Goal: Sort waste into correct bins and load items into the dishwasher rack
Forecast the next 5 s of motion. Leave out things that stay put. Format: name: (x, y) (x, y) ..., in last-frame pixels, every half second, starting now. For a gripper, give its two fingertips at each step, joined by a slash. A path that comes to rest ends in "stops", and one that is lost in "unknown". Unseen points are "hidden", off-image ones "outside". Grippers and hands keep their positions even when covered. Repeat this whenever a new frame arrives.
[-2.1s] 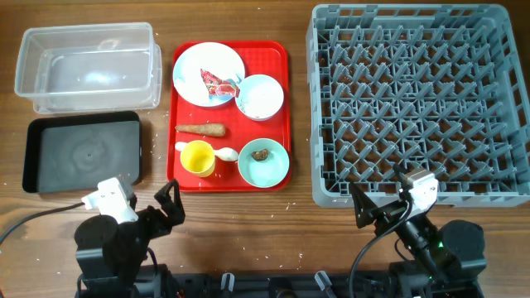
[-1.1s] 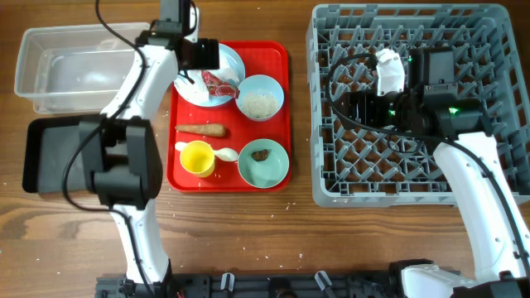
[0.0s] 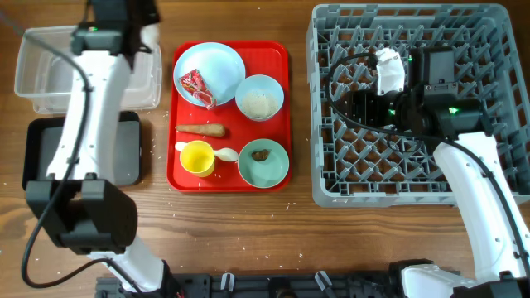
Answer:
crumpled white napkin: (149, 35) (70, 76) stops
red wrapper: (197, 88) (197, 88) (197, 88) (201, 84) (139, 51) (107, 75) (101, 80) stops
yellow cup: (198, 158) (198, 158) (198, 158) (198, 158) (198, 158) (198, 158) (198, 158) (198, 158) (198, 157) (224, 111) (261, 89)
robot's left gripper: outside (77, 49)/(115, 33) (192, 72)/(220, 65) (208, 88)/(208, 88) (95, 27)/(107, 20) (160, 57)/(201, 47) (232, 102)/(257, 103) (199, 126)/(225, 122) (178, 167)/(192, 162) (230, 99)/(230, 99) (264, 100)/(264, 100)
robot's right gripper: (337, 105)/(368, 99) (337, 102)/(368, 96) (336, 102)/(369, 95) (336, 102)/(369, 95) (336, 104)/(369, 97) (336, 106)/(368, 100) (336, 108)/(369, 102) (336, 109)/(369, 104) (336, 109)/(369, 103) (303, 104)/(324, 91) (271, 105)/(271, 74)

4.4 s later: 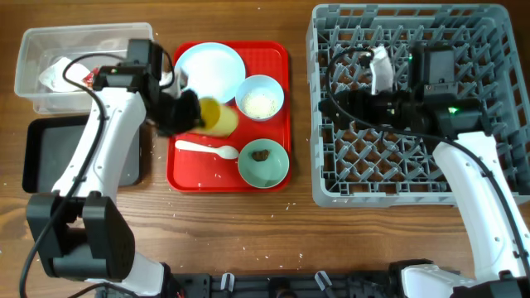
yellow cup: (215, 117) (260, 88) (264, 94) (330, 115) (382, 160) (367, 177) (372, 177) stops
green bowl: (263, 163) (263, 163) (263, 163) (263, 163) (263, 163) (263, 163) (263, 163) (267, 163) (268, 161) (267, 159) (155, 128)
brown food scrap: (260, 155) (260, 155) (260, 155) (260, 155) (260, 155) (260, 155) (260, 155) (265, 155) (267, 155) hidden (110, 116)
robot's left gripper: (207, 122)/(207, 122) (259, 96)/(259, 96) (264, 101)/(264, 98) (257, 97)/(258, 94) (219, 111)/(228, 106) (211, 114)/(223, 111) (275, 150)/(288, 153) (280, 166)/(283, 167) (281, 147)/(295, 149) (287, 153)/(294, 154) (250, 118)/(250, 118)
robot's right gripper: (319, 106)/(345, 99) (275, 103)/(280, 72) (267, 103)/(267, 83) (359, 64)/(362, 63) (373, 150)/(402, 156) (354, 156)/(393, 162) (377, 111)/(423, 120) stops

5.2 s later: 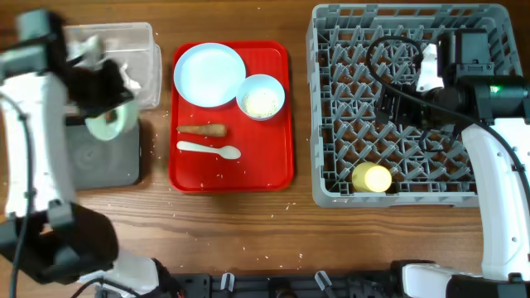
green bowl: (111, 116) (96, 130) (79, 117) (153, 131) (227, 146) (257, 151) stops
brown food scrap: (110, 116) hidden (84, 157) stops
light blue bowl: (261, 98) (261, 98) (261, 98) hidden hidden hidden hidden (201, 86) (101, 119) (71, 124) (111, 90)
white rice: (261, 103) (261, 103) (261, 103) hidden hidden hidden hidden (197, 94) (97, 132) (94, 163) (94, 163)
robot's left gripper: (148, 94)/(148, 94) (90, 114)/(90, 114) (59, 102)/(59, 102) (209, 108)/(209, 108) (269, 154)/(289, 156) (269, 97)/(292, 108) (280, 105)/(280, 105) (238, 79)/(238, 79) (102, 110)/(102, 110) (54, 117)/(54, 117) (81, 101)/(81, 101)

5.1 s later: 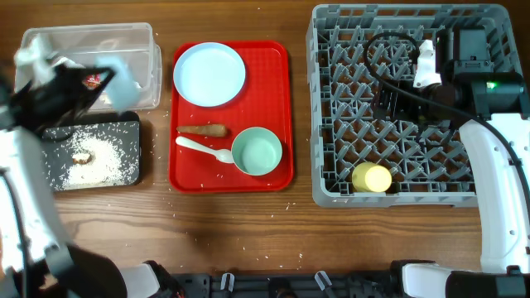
green bowl: (257, 151) (257, 151) (257, 151) (257, 151) (257, 152) (257, 152) (257, 152) (257, 152) (257, 152) (267, 123) (316, 54)
light blue bowl: (118, 83) (241, 98) (262, 102) (262, 103) (262, 103) (262, 103) (262, 103) (262, 103) (262, 103) (263, 101) (264, 98)
carrot: (204, 130) (204, 130) hidden hidden (203, 132) (144, 128) (107, 138) (102, 143) stops
robot's left gripper: (111, 74)/(111, 74) (292, 107)/(292, 107) (261, 102)/(281, 110) (192, 129)/(203, 119) (196, 135)/(207, 124) (169, 107)/(170, 105) (93, 145)/(96, 136) (107, 110)/(118, 96) (129, 117)/(147, 102) (121, 125)/(154, 98) (121, 125)/(154, 98)
robot's right gripper: (373, 104)/(417, 111) (373, 104)/(417, 111) (373, 104)/(417, 111) (373, 104)/(417, 111) (373, 103)/(417, 110) (373, 101)/(417, 107) (372, 94)/(417, 101) (280, 107)/(316, 101) (258, 136)/(281, 134) (276, 143)/(277, 143) (388, 24)/(388, 24)

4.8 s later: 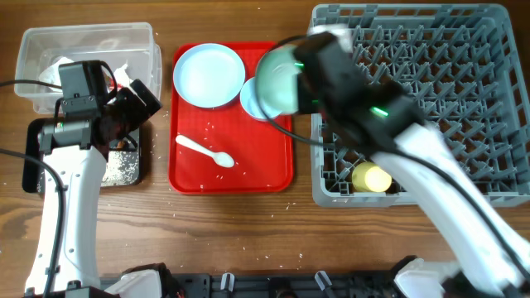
green bowl: (283, 79) (364, 15) (362, 26) (345, 36) (337, 48) stops
light blue bowl: (264, 98) (264, 98) (264, 98) (264, 98) (264, 98) (264, 98) (270, 91) (334, 74) (362, 82) (338, 117) (336, 118)
robot's right gripper: (324, 74)/(325, 74) (373, 4)/(373, 4) (373, 15)/(374, 15) (349, 29)/(353, 26) (294, 46)/(326, 23) (260, 114)/(282, 121) (273, 121)/(273, 121) (421, 66)/(422, 66) (364, 75)/(364, 75) (317, 104)/(338, 75) (222, 112)/(252, 100)

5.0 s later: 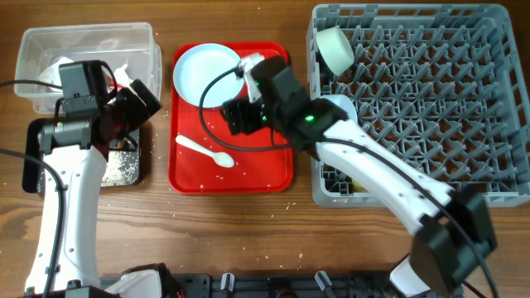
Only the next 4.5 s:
light blue plate: (209, 75) (209, 75) (218, 83) (229, 104) (277, 83) (375, 62) (389, 74) stops
robot's right gripper: (222, 112)/(252, 100) (233, 93)/(250, 98) (241, 91)/(252, 94) (264, 114)/(264, 114) (370, 40)/(371, 40) (431, 37)/(431, 37) (374, 69)/(416, 58) (342, 55)/(387, 53) (226, 145)/(251, 131) (215, 161)/(232, 147)

